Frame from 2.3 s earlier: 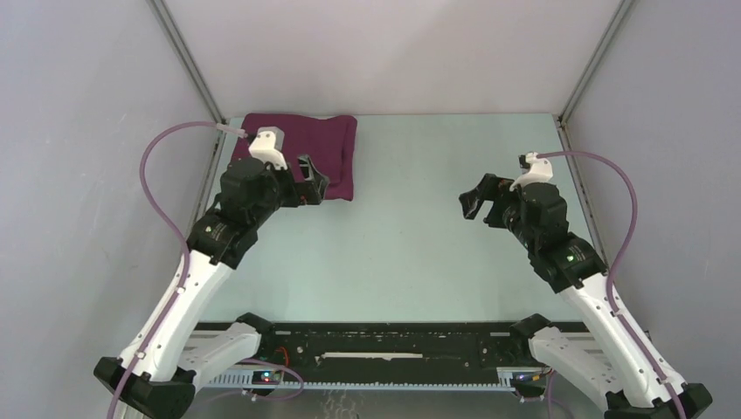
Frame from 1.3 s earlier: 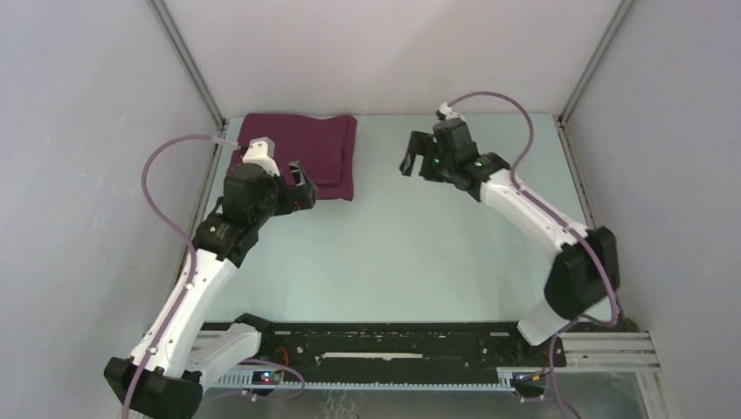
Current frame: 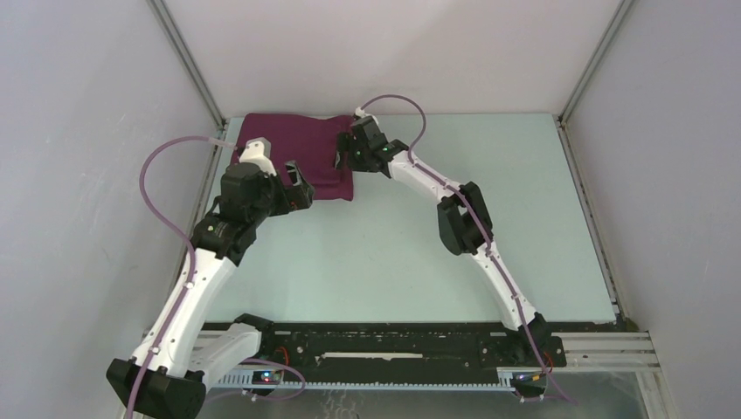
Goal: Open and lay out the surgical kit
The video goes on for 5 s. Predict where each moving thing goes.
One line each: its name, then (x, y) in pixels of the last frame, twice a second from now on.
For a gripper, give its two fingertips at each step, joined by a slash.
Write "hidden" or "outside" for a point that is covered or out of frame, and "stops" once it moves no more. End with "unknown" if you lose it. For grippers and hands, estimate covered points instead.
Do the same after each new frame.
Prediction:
maroon cloth wrap: (294, 156) (294, 156) (294, 156) (318, 161) (343, 166) (367, 170) (390, 172) (398, 172) (403, 168) stops
robot's left gripper: (279, 194)/(311, 187) (279, 194)/(310, 187) (278, 194)/(310, 188) (279, 194)/(310, 187) (281, 195)/(312, 187) (292, 196)/(321, 188) (318, 200)/(342, 191) (332, 187)/(343, 183) (340, 177)/(347, 175) (339, 175)/(346, 173) (335, 172)/(344, 169)
robot's right gripper: (335, 166)/(357, 167) (340, 166)/(350, 167) (343, 165)/(349, 165) (351, 163)/(357, 163) (385, 164)/(391, 165) (425, 167)/(430, 169) (449, 172)/(453, 174) (456, 174)/(459, 176) (463, 172)/(466, 174) (459, 166)/(462, 168) (458, 166)/(461, 168)

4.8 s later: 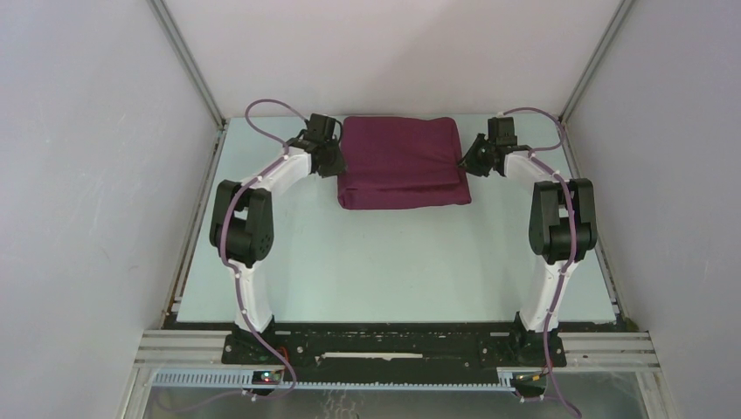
robot's left gripper: (337, 172)/(344, 170) (325, 163)/(349, 157) (332, 142)/(363, 139) (341, 145)/(373, 144) (357, 142)/(389, 145) (379, 147)/(408, 157) (405, 157)/(426, 172) (425, 164)/(439, 180) (436, 155)/(448, 169) (438, 163)/(446, 172) (439, 159)/(439, 159)
robot's right gripper: (458, 166)/(460, 168) (456, 157)/(469, 166) (461, 158)/(474, 167) (452, 174)/(464, 183) (448, 176)/(459, 184) (448, 178)/(455, 183) (451, 180)/(451, 180) (448, 165)/(448, 165) (445, 163)/(445, 163) (445, 163)/(445, 163) (445, 153)/(459, 164)

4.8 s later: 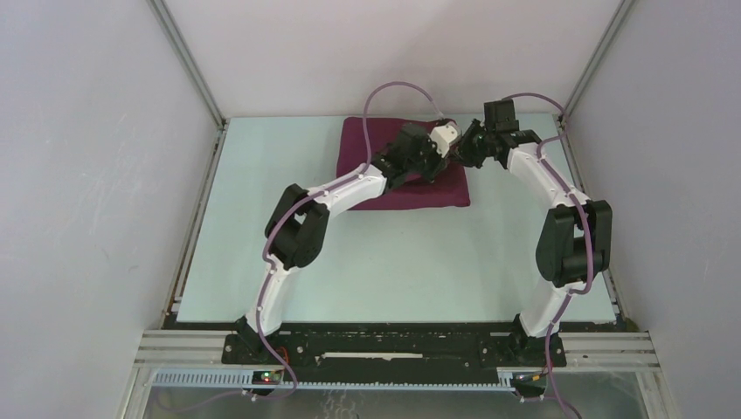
maroon cloth wrap: (402, 163) (403, 163) (372, 163) (359, 166) (355, 166) (348, 167) stops
robot's left gripper: (445, 164)/(445, 164) (403, 139)/(403, 139) (259, 134)/(259, 134) (231, 175)/(231, 175) (223, 173)/(223, 173) (200, 161)/(222, 143) (219, 153)/(239, 138) (239, 155)/(244, 150) (243, 139)/(243, 139) (213, 162)/(233, 143) (213, 187)/(229, 168)
robot's right gripper: (446, 157)/(449, 159) (458, 153)/(475, 166) (461, 167)/(478, 179) (461, 169)/(479, 181) (460, 173)/(478, 184) (458, 173)/(476, 184) (454, 174)/(472, 185) (451, 177)/(469, 187) (452, 177)/(469, 187) (451, 178)/(469, 187) (446, 181)/(464, 190)

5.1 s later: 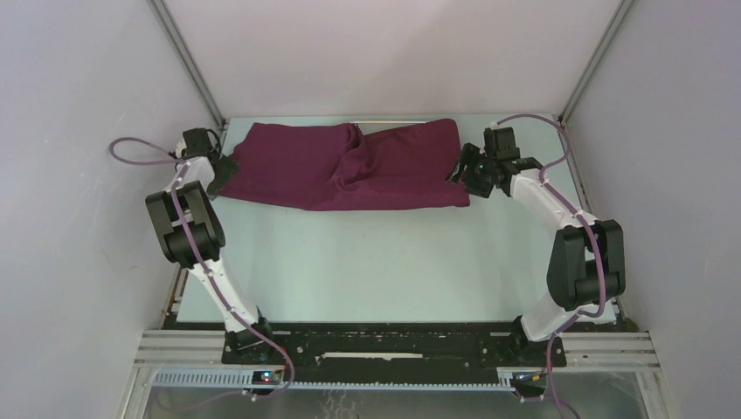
robot's left gripper: (217, 193)/(231, 175) (220, 197)/(228, 182) (222, 203)/(228, 190) (223, 195)/(223, 195) (218, 199)/(218, 199) (214, 204)/(214, 204) (211, 208)/(214, 202) (198, 190)/(213, 164) (248, 194)/(270, 171) (250, 210)/(275, 192) (253, 216)/(279, 198)
robot's right gripper: (446, 181)/(464, 190) (447, 184)/(465, 193) (448, 184)/(466, 193) (450, 184)/(467, 193) (446, 185)/(464, 193) (442, 186)/(460, 194) (433, 188)/(453, 193) (398, 177)/(421, 175) (354, 173)/(376, 163) (329, 180)/(348, 167) (326, 187)/(340, 174)

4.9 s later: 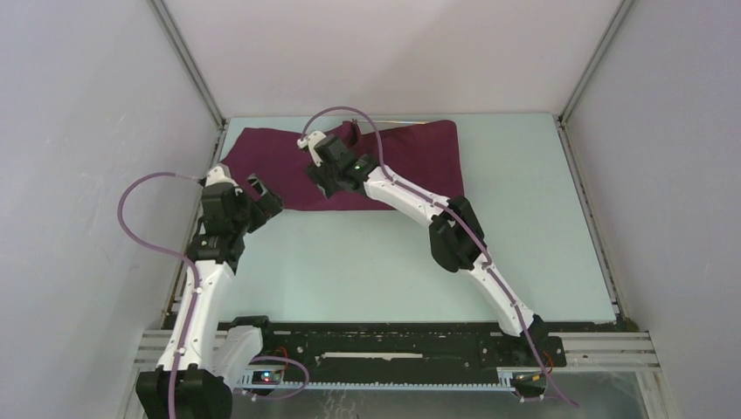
maroon cloth wrap: (342, 168) (342, 168) (342, 168) (343, 168) (369, 167) (385, 170) (393, 171) (401, 172) stops
robot's left gripper: (253, 216)/(279, 198) (256, 216)/(282, 199) (257, 217)/(283, 200) (258, 217)/(284, 200) (261, 216)/(286, 200) (263, 217)/(288, 200) (264, 217)/(289, 200) (266, 216)/(291, 199) (291, 191)/(317, 178) (282, 180)/(308, 166) (240, 212)/(254, 190)
robot's right gripper: (325, 187)/(340, 173) (336, 174)/(336, 174) (342, 162)/(342, 162) (389, 140)/(389, 140) (550, 140)/(550, 140) (586, 156)/(586, 156) (603, 158)/(609, 163) (567, 143)/(590, 158) (483, 145)/(507, 155) (464, 162)/(487, 170) (457, 165)/(480, 173)

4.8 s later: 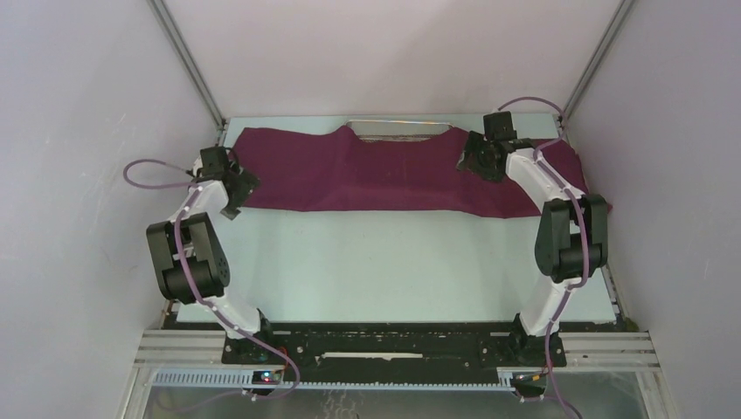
maroon cloth wrap: (404, 172) (404, 172) (404, 172) (404, 172) (404, 172) (403, 172) (401, 169) (398, 167) (394, 167) stops
robot's left gripper: (240, 209)/(255, 188) (243, 214)/(252, 195) (246, 205)/(248, 200) (248, 200)/(248, 200) (247, 200)/(247, 200) (247, 200)/(247, 200) (245, 200)/(245, 200) (243, 202)/(243, 202) (239, 206)/(239, 206) stops
robot's right gripper: (459, 170)/(481, 178) (457, 168)/(480, 176) (469, 176)/(489, 188) (500, 188)/(515, 208) (534, 198)/(541, 218) (538, 193)/(541, 207) (539, 192)/(539, 192) (535, 180)/(535, 180) (526, 172)/(526, 172) (531, 177)/(531, 177) (532, 182)/(532, 182)

